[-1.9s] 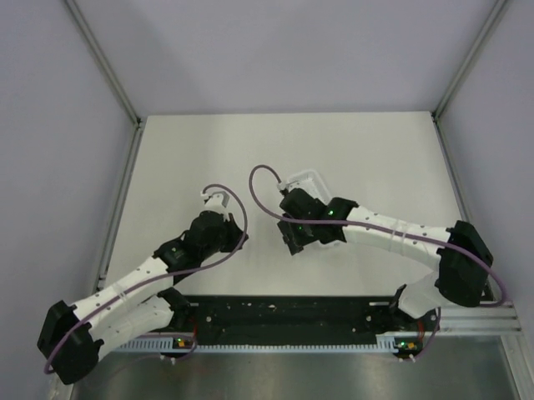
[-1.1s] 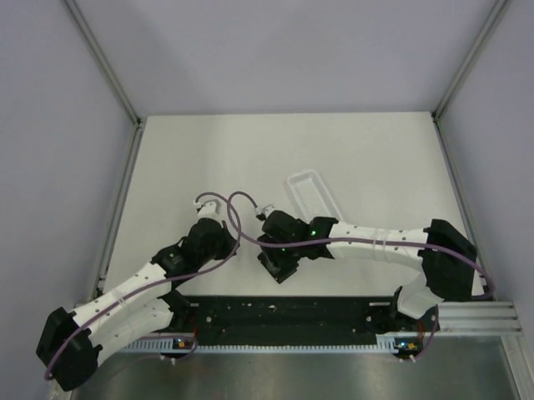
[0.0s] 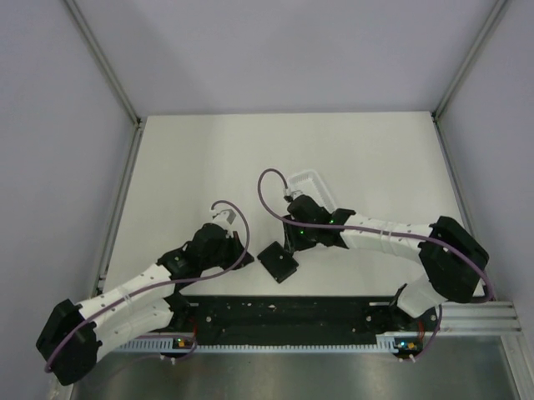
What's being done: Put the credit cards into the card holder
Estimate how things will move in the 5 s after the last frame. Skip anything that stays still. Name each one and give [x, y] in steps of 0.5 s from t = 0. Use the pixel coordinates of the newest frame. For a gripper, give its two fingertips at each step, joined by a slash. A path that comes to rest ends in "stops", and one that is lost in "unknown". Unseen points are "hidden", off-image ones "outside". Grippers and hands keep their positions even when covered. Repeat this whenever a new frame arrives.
robot's left gripper: [252, 259]/[252, 259] [253, 259]/[253, 259] [257, 257]/[257, 257] [259, 257]/[259, 257] [260, 257]/[260, 257] [266, 254]/[266, 254] stops
robot's right gripper: [286, 247]/[293, 245] [291, 248]/[292, 248] [294, 241]/[295, 241] [276, 249]/[282, 246] [286, 235]/[286, 235] [295, 237]/[295, 237] [280, 243]/[280, 242] [279, 248]/[280, 248] stops

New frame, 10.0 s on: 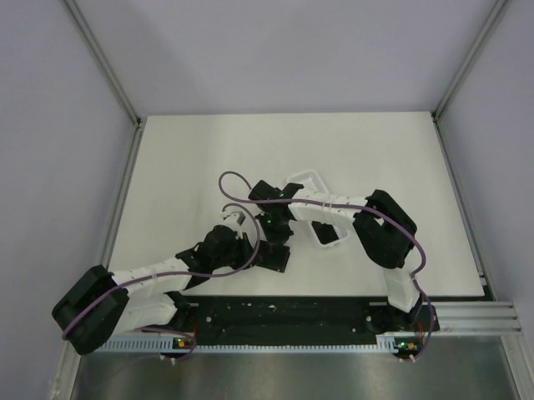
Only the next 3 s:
robot's left gripper: [261, 259]/[261, 259] [262, 258]/[262, 258] [262, 258]/[262, 258] [255, 246]/[255, 246] [228, 246]/[252, 244] [218, 247]/[244, 246] [216, 247]/[242, 247]
robot's right gripper: [272, 252]/[273, 251] [273, 253]/[274, 252] [273, 252]/[274, 252] [279, 245]/[288, 242] [294, 237]/[312, 233] [321, 241]/[343, 242] [331, 248]/[356, 248]

